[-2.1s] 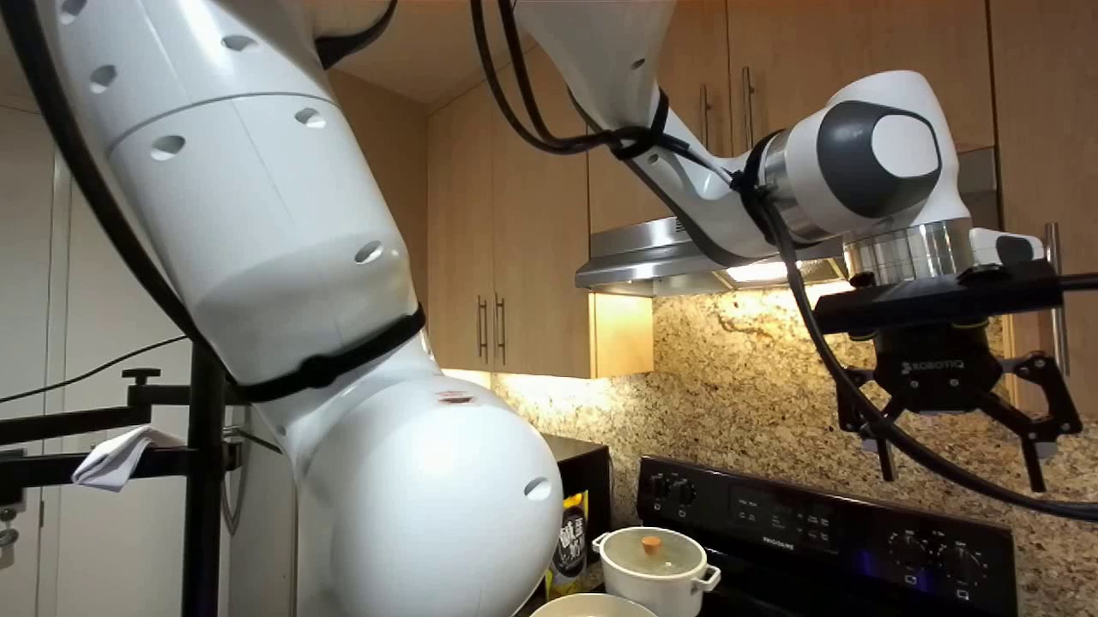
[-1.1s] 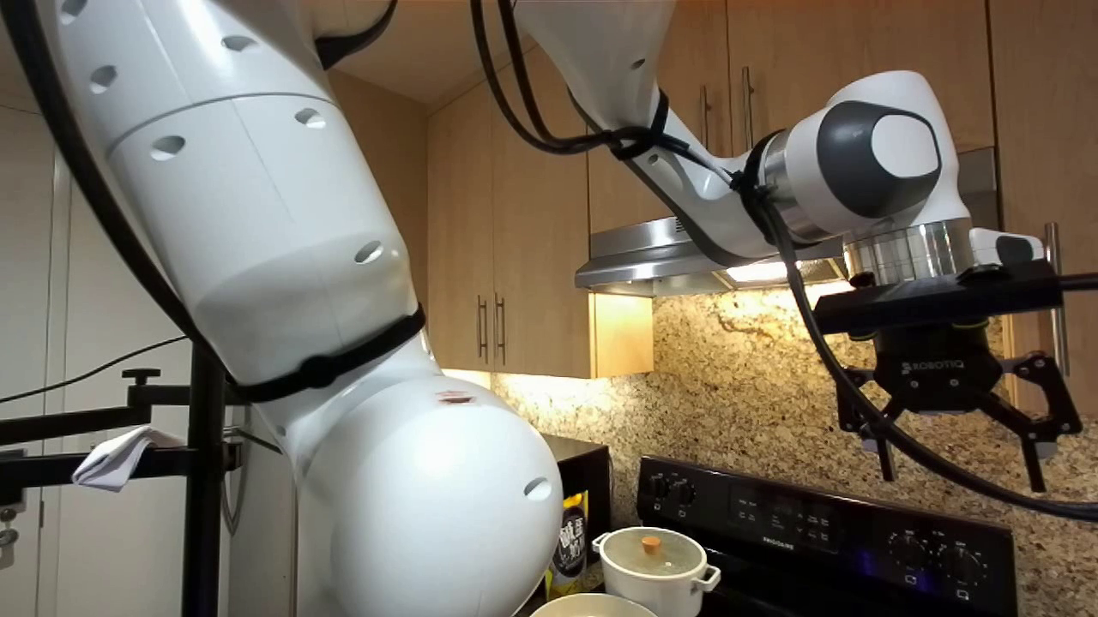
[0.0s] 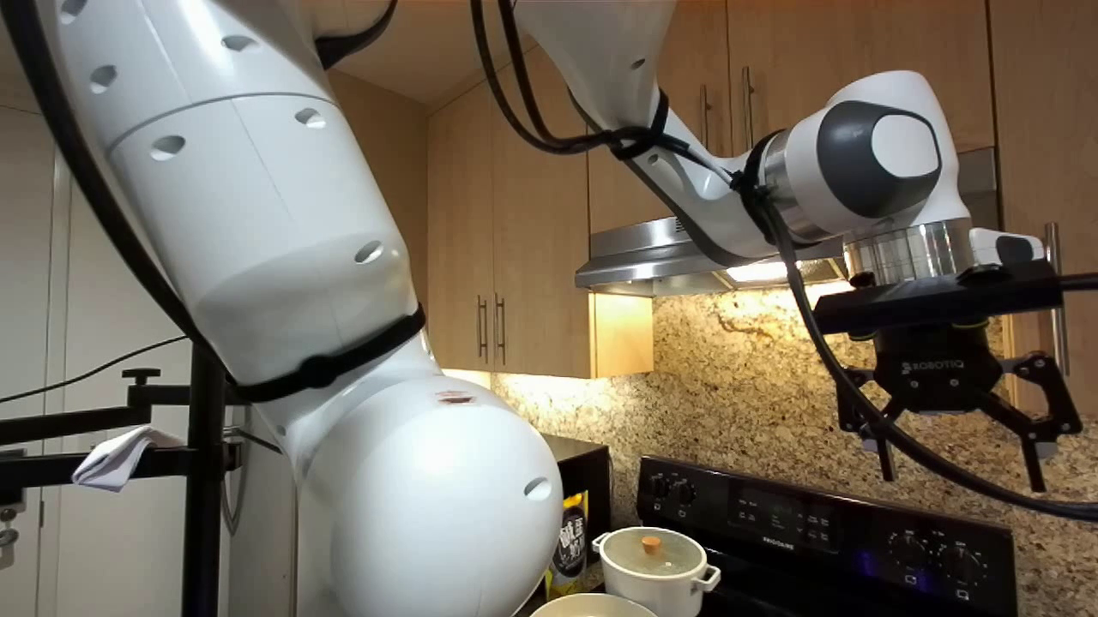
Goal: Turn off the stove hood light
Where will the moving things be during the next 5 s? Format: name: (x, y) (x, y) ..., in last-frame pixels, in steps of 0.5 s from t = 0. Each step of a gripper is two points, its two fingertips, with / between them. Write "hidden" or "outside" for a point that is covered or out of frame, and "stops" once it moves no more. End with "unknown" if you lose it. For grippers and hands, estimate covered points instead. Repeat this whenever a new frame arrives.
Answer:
gripper: (1033, 488)/(897, 479) (1045, 466)/(912, 464) (1070, 417)/(938, 426) (1079, 277)/(955, 315) (975, 216)/(891, 260) (949, 196)/(876, 242) (949, 196)/(876, 242) (949, 196)/(876, 242) (948, 169)/(878, 218) (932, 139)/(872, 189) (921, 154)/(866, 201)

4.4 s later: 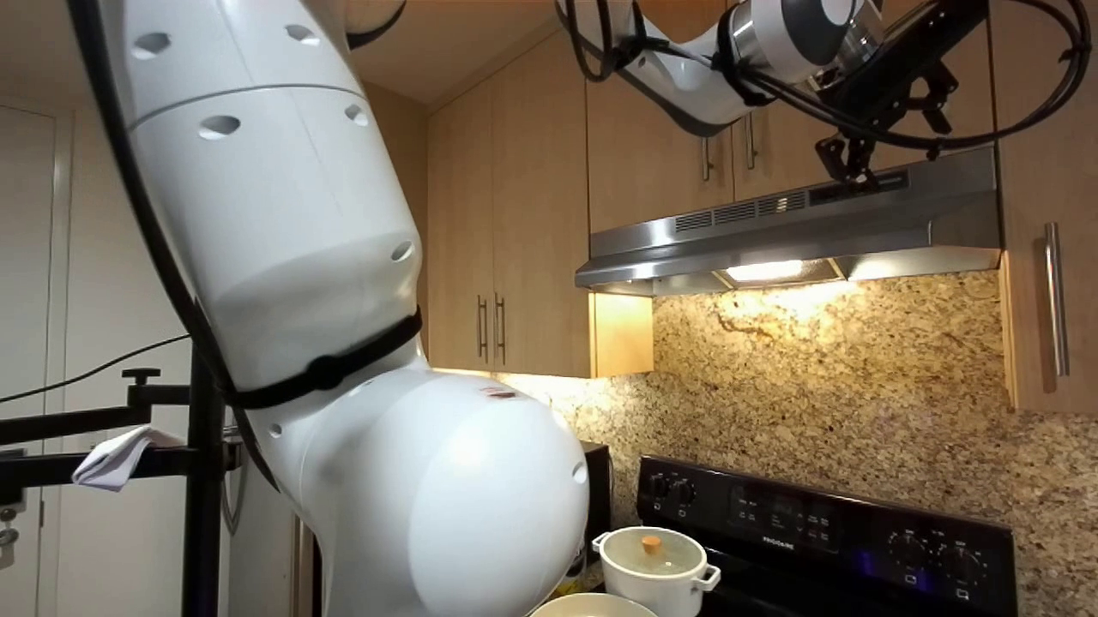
gripper: (940, 135)/(877, 187) (920, 154)/(865, 202) (907, 150)/(854, 197) (901, 133)/(850, 179) (904, 134)/(853, 176) (921, 143)/(871, 184) (930, 147)/(879, 187) (942, 139)/(886, 179) (959, 131)/(894, 172) (988, 134)/(909, 177) (1014, 163)/(920, 202)

